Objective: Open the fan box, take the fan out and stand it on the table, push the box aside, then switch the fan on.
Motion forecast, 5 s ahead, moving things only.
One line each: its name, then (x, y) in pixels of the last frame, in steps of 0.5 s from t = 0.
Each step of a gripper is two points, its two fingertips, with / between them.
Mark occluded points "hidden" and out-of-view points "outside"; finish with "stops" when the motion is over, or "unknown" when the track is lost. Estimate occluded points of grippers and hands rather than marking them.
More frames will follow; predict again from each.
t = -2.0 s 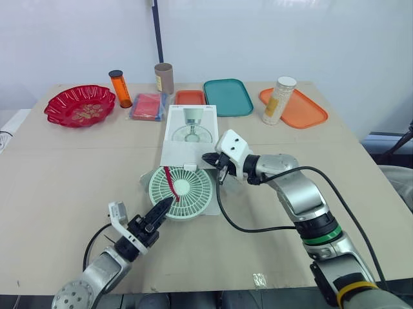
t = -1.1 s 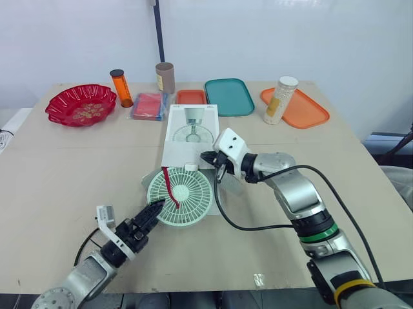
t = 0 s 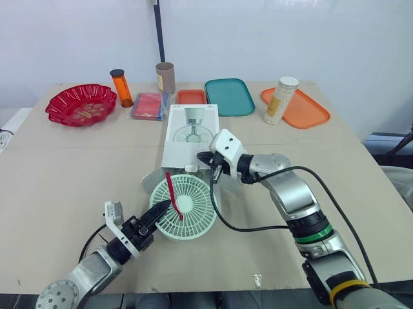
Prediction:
left gripper: (170, 200)/(167, 211) (172, 206)/(168, 218) (137, 204)/(144, 219) (120, 197)/(134, 222) (138, 189)/(144, 223) (150, 194)/(151, 222) (158, 199)/(156, 222) (163, 202)/(159, 221) (165, 201)/(161, 217) (167, 201)/(163, 215) (168, 202)/(164, 215)
right gripper: (197, 154)/(197, 156) (195, 154)/(195, 156) (196, 148)/(196, 150) (207, 150)/(207, 153) (239, 181)/(239, 183) (240, 184)/(240, 186) stops

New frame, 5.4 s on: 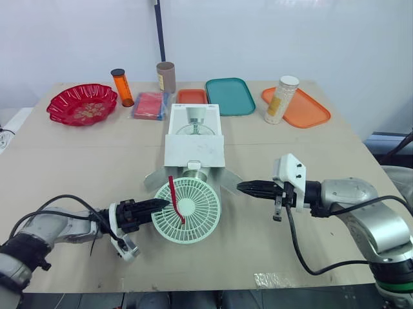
mint green desk fan: (188, 198) (185, 214) (183, 216) (175, 209) (162, 196) (140, 190) (108, 184) (75, 166) (56, 156) (53, 154) (57, 152)
left gripper: (170, 203)/(165, 216) (163, 218)/(159, 234) (159, 216)/(154, 237) (150, 204)/(147, 233) (136, 191)/(138, 225) (114, 188)/(126, 214) (71, 187)/(100, 204) (28, 177)/(68, 186) (7, 168)/(48, 174) (4, 164)/(45, 171) (11, 162)/(54, 170)
right gripper: (237, 185)/(237, 188) (239, 184)/(239, 187) (232, 185)/(232, 187) (229, 184)/(229, 186) (222, 182)/(222, 184) (212, 179)/(212, 181) (204, 178)/(204, 181) (202, 178)/(202, 181) (202, 179)/(202, 182) (200, 177)/(200, 181) (199, 173)/(199, 177)

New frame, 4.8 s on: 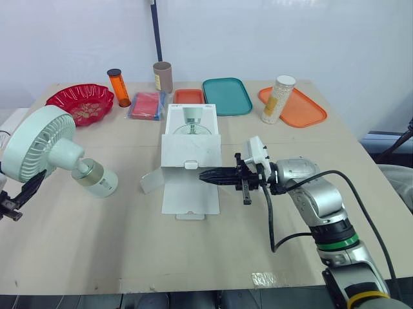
mint green desk fan: (54, 153) (62, 151) (69, 149) (74, 147) (69, 151) (66, 153) stops
white cardboard fan box: (192, 155) (192, 155) (192, 155) (192, 155) (192, 155) (192, 155) (192, 155) (192, 155) (191, 155) (189, 154) (187, 162)
left gripper: (6, 162)/(46, 169) (18, 161)/(64, 170) (30, 159)/(82, 171) (38, 157)/(93, 169) (31, 151)/(78, 161) (32, 127)/(75, 139) (56, 101)/(97, 121) (118, 166)/(141, 191) (145, 191)/(161, 219) (148, 191)/(166, 218) (147, 193)/(165, 221)
right gripper: (199, 174)/(199, 178) (199, 171)/(200, 175) (200, 168)/(200, 171) (200, 166)/(200, 168) (199, 166)/(199, 168) (198, 165)/(198, 168) (203, 162)/(201, 167) (226, 153)/(214, 171) (227, 156)/(215, 173) (214, 169)/(210, 173) (219, 164)/(217, 168)

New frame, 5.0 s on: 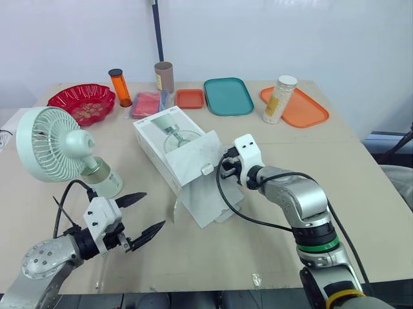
white cardboard fan box: (187, 162) (241, 156) (265, 163) (289, 170) (303, 174) stops
left gripper: (147, 193)/(165, 221) (150, 192)/(168, 220) (152, 192)/(168, 220) (155, 192)/(168, 219) (145, 192)/(161, 218) (118, 196)/(143, 216) (91, 199)/(124, 214) (64, 190)/(102, 200) (37, 178)/(78, 183) (30, 172)/(68, 171) (36, 168)/(67, 163)
right gripper: (219, 164)/(217, 168) (271, 167)/(268, 171) (313, 163)/(299, 172) (355, 159)/(330, 173) (351, 154)/(323, 173) (278, 149)/(258, 171) (205, 144)/(194, 169) (190, 146)/(182, 171) (189, 149)/(182, 175) stops

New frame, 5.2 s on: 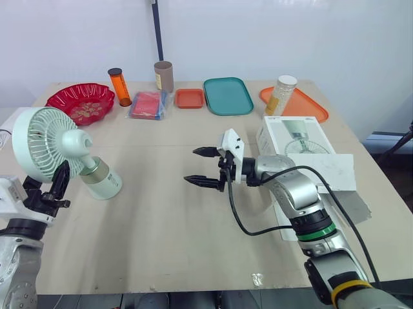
mint green desk fan: (63, 153) (72, 150) (114, 127) (126, 136) (126, 136) (126, 136) (126, 136) (126, 136) (126, 135) (144, 133) (174, 130)
left gripper: (39, 167)/(66, 160) (48, 163)/(75, 156) (88, 140)/(116, 135) (103, 144)/(127, 143) (103, 144)/(127, 142) (103, 144)/(127, 142) (103, 144)/(127, 143) (103, 144)/(127, 143) (94, 142)/(124, 146) (76, 143)/(107, 151) (74, 149)/(96, 158)
right gripper: (192, 151)/(183, 178) (185, 144)/(174, 169) (157, 131)/(141, 156) (152, 128)/(132, 150) (150, 137)/(132, 157) (147, 141)/(134, 157) (145, 142)/(136, 153) (145, 143)/(137, 151) (145, 142)/(137, 150) (158, 142)/(152, 149) (181, 142)/(177, 149)

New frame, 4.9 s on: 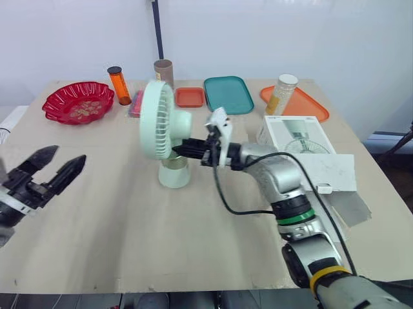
mint green desk fan: (166, 131) (182, 144) (180, 167) (178, 174) (178, 177) (178, 178) (178, 178) (178, 178) (178, 178) (180, 176) (181, 174)
left gripper: (59, 146)/(86, 155) (129, 169)/(136, 173) (162, 180)/(164, 182) (169, 191)/(170, 193) (172, 200)/(172, 203) (172, 198)/(173, 201) (174, 201)/(174, 203) (174, 200)/(175, 203) (174, 200)/(175, 203) (153, 193)/(155, 195) (141, 188)/(143, 191)
right gripper: (177, 142)/(172, 149) (187, 156)/(184, 164) (188, 175)/(186, 183) (188, 181)/(186, 189) (188, 182)/(185, 191) (188, 183)/(185, 191) (188, 183)/(185, 191) (188, 182)/(185, 191) (188, 182)/(185, 191) (190, 181)/(187, 189) (191, 181)/(188, 189)

